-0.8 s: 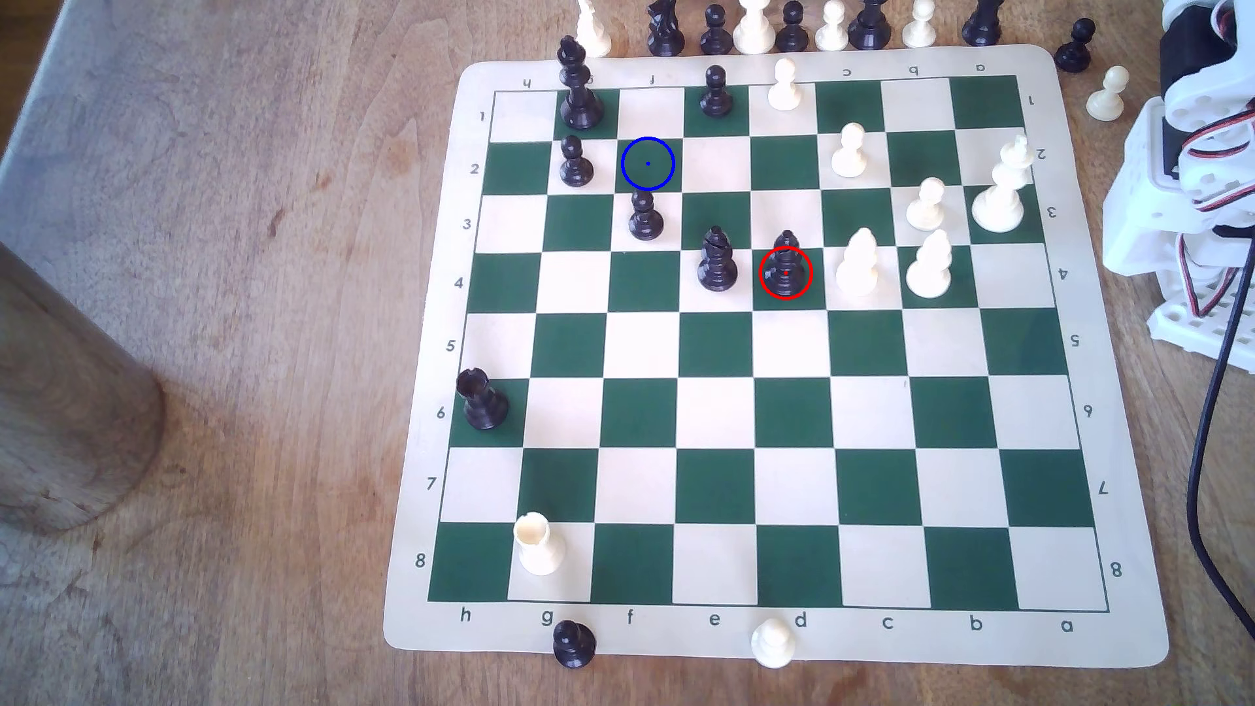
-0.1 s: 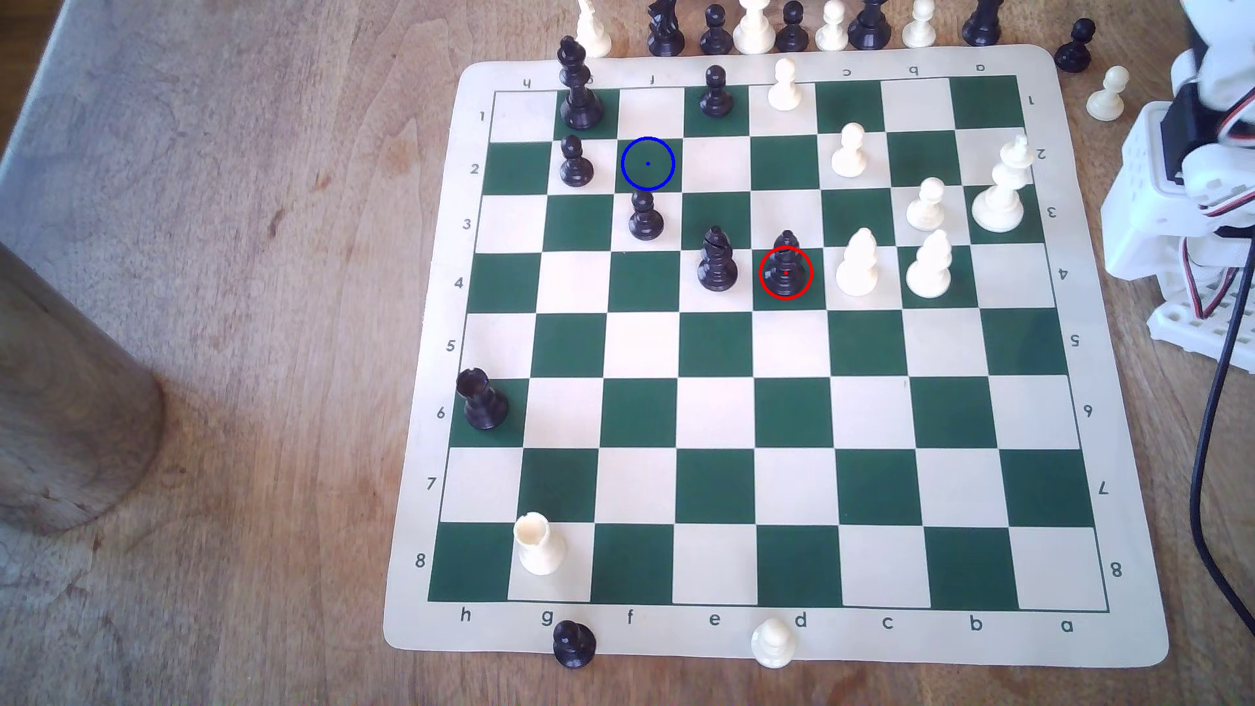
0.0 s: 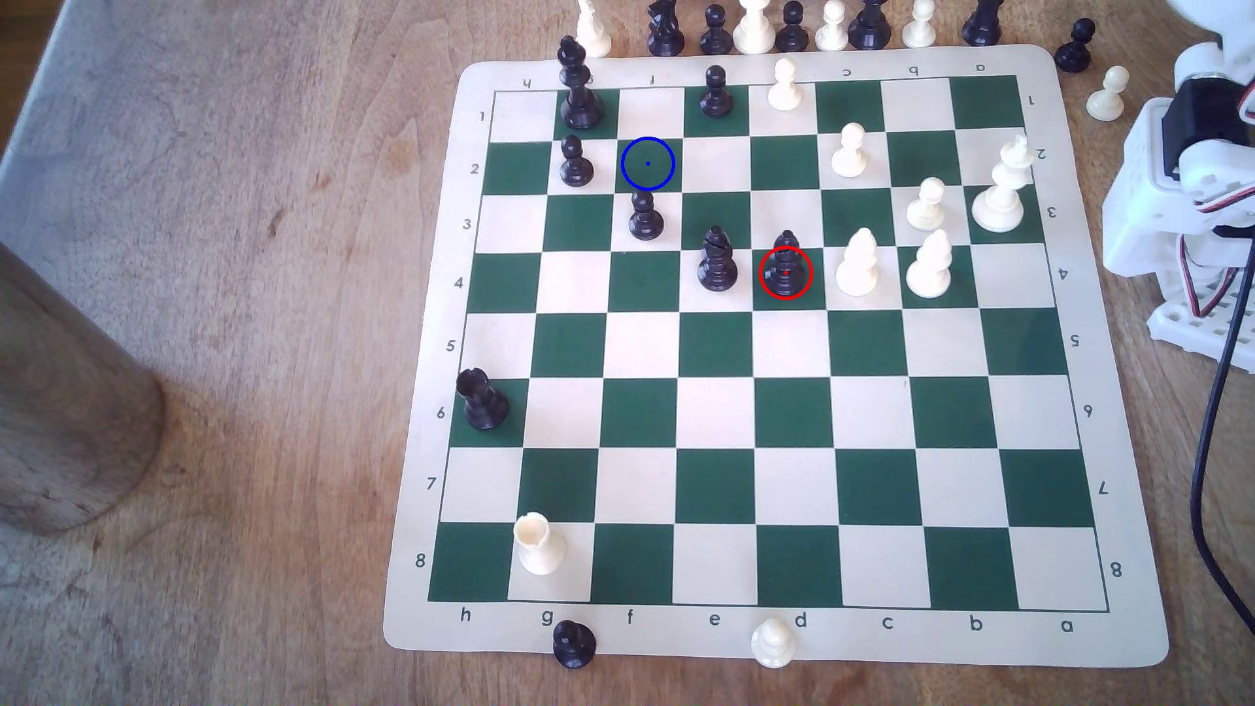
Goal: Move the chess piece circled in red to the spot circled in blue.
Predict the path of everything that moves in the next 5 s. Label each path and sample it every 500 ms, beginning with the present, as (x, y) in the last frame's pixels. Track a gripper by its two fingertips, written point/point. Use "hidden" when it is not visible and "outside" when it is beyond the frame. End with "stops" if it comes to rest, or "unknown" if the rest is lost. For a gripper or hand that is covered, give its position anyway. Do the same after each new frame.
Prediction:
black bishop: (786, 265) (786, 265) (786, 265) (786, 265) (786, 265) hidden hidden (788, 267) (810, 268) stops
gripper: outside (823, 9)/(821, 23) (846, 154)/(848, 206) (807, 171)/(798, 216) (794, 211)/(792, 260) (775, 234)/(774, 282) (762, 243)/(761, 283) (767, 248)/(767, 282) (774, 246)/(774, 246) (792, 242)/(791, 284) (810, 248)/(810, 278)

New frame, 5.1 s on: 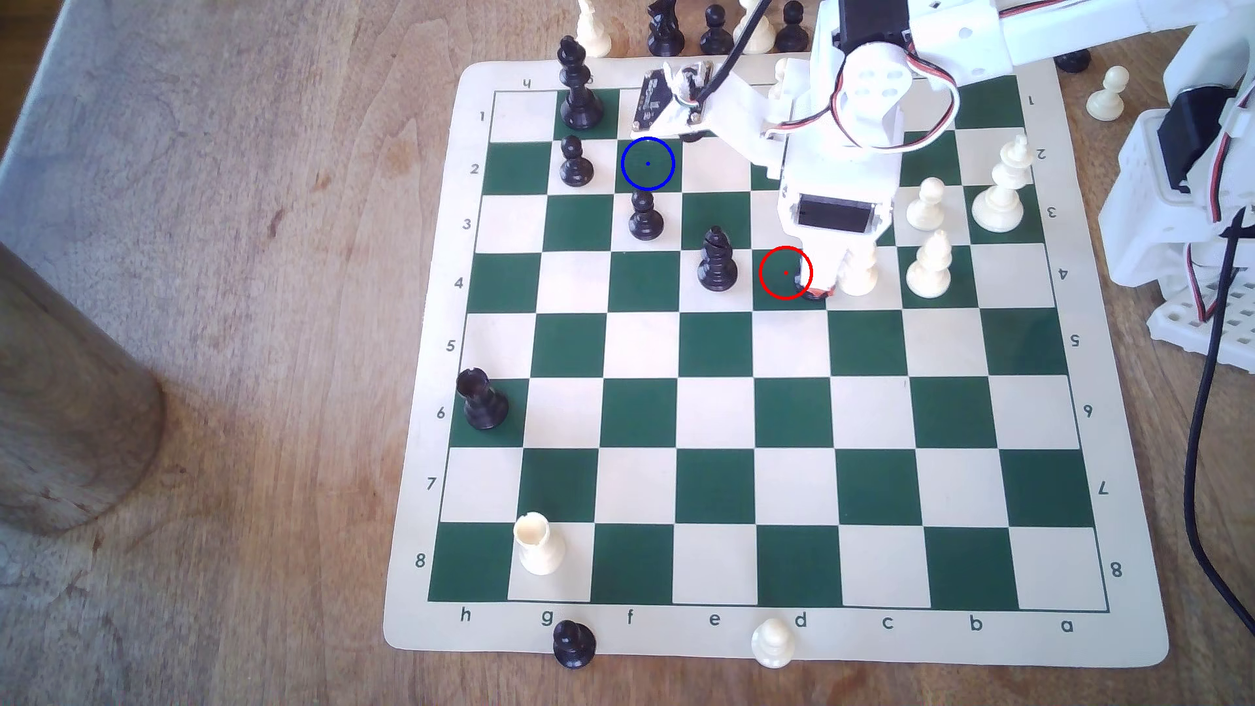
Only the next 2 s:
black bishop: (816, 269) (812, 263) (748, 148) (665, 108) (646, 135)
gripper: (810, 248)/(809, 278) (800, 242)/(799, 253) (751, 137)/(749, 149) (658, 68)/(654, 78) (637, 124)/(634, 134)

